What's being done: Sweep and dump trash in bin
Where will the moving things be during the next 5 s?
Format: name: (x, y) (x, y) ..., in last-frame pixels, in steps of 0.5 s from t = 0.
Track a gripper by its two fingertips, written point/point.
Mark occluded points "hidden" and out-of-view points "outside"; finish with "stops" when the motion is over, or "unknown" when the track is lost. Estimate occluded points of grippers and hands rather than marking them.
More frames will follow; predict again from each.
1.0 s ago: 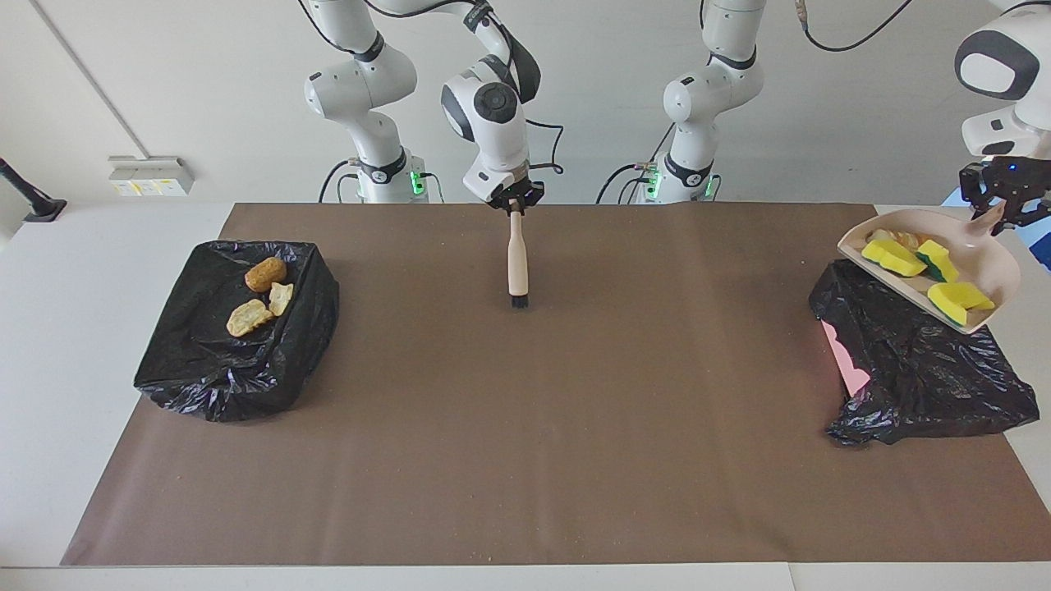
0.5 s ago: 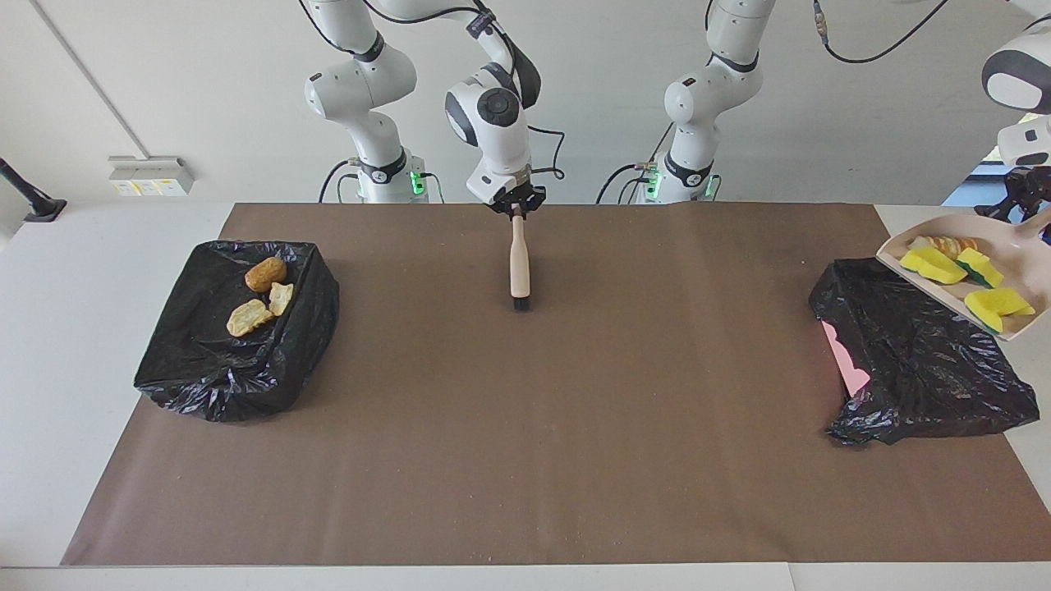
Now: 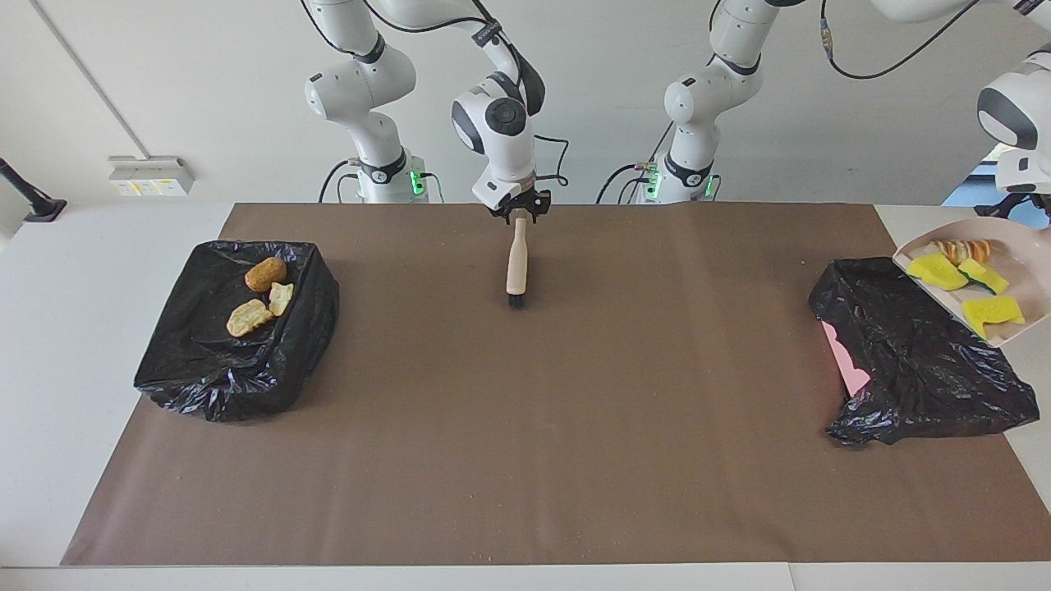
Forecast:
pink dustpan: (987, 276) (992, 273) (992, 265) (1007, 247) (1015, 238) (976, 263) (871, 318) (766, 354) (634, 402) (575, 419) (544, 420)
yellow sponge: (936, 271) (929, 281) (914, 310) (912, 310) (911, 312) (900, 317) hidden (903, 315) stops
yellow sponge: (982, 276) (971, 278) (937, 288) (931, 288) (930, 299) (928, 299) hidden (928, 299) stops
yellow sponge: (992, 314) (991, 314) (965, 326) (954, 332) (951, 333) (951, 333) hidden (951, 333) stops
striped bread piece: (959, 251) (949, 253) (950, 250) (960, 236) (927, 263) (870, 310) hidden (875, 309) stops
left gripper: (507, 223)/(535, 222) (504, 220)/(549, 217) (472, 243)/(522, 241) (402, 258)/(457, 252) (337, 245)/(394, 239) (251, 218)/(315, 216) (196, 186)/(266, 188) (201, 189)/(270, 190) (210, 186)/(279, 186) stops
right gripper: (1035, 218)/(1049, 227) (1020, 207)/(1039, 214) (1016, 196)/(1033, 202) (1021, 179)/(1037, 185) (1024, 172)/(1041, 178) (993, 198)/(1012, 204) (900, 250)/(919, 256) (782, 285)/(800, 288) (635, 333)/(651, 335) (571, 351)/(588, 353) (541, 355)/(558, 356)

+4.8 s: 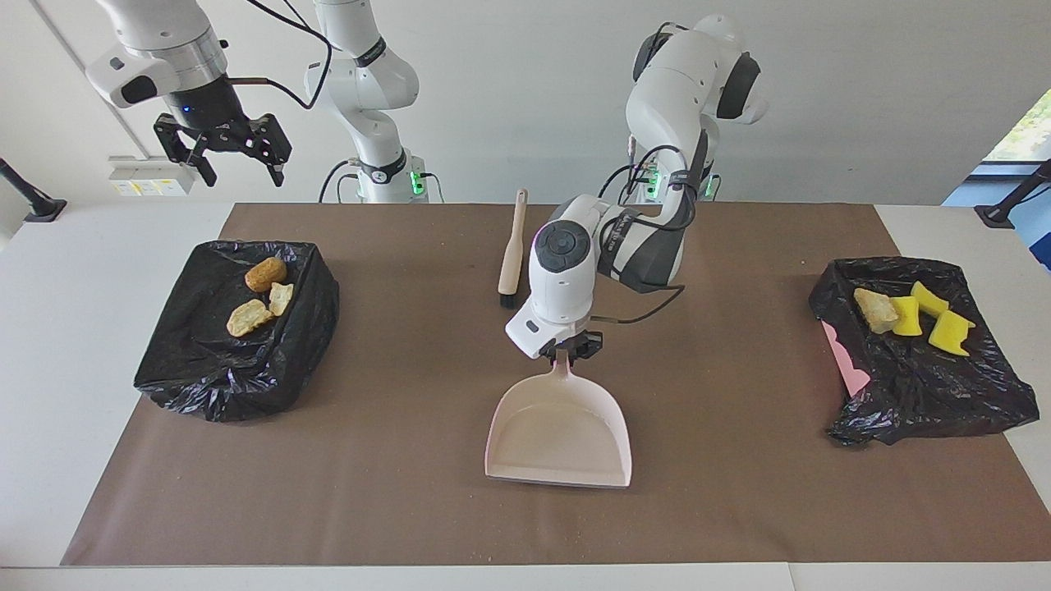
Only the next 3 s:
pink dustpan: (558, 424) (514, 412) stops
right gripper: (553, 358)/(570, 360) (514, 348)/(532, 350) (511, 351)/(555, 355) (603, 311)/(660, 306) (748, 231)/(810, 230) (820, 190)/(887, 190) (831, 181)/(899, 182)

